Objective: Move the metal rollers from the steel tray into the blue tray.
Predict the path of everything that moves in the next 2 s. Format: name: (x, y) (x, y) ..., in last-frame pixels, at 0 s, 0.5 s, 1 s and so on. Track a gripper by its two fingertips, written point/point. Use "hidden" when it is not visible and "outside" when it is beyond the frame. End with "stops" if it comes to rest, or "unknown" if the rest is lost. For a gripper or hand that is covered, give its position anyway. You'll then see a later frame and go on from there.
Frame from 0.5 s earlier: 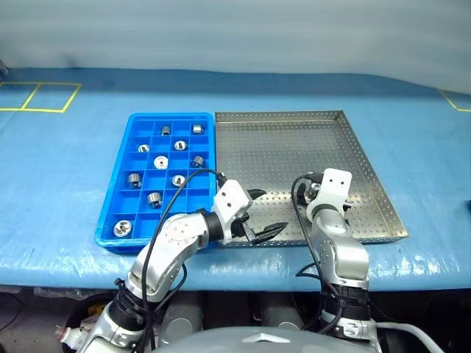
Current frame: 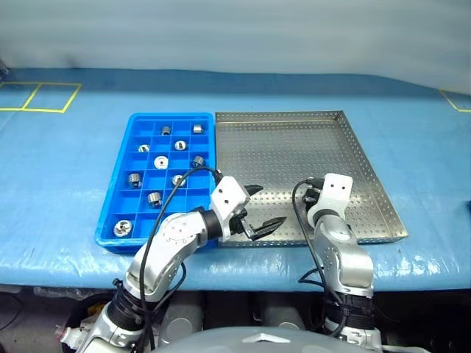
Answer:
left gripper: (263, 188)/(287, 217) (214, 163)/(240, 186) (185, 174)/(212, 196) (192, 171)/(217, 196) (205, 155)/(230, 177)
right gripper: (312, 200)/(325, 201) (249, 177)/(261, 173) (216, 200)/(227, 194) (192, 199)/(223, 188) (247, 201)/(274, 184)

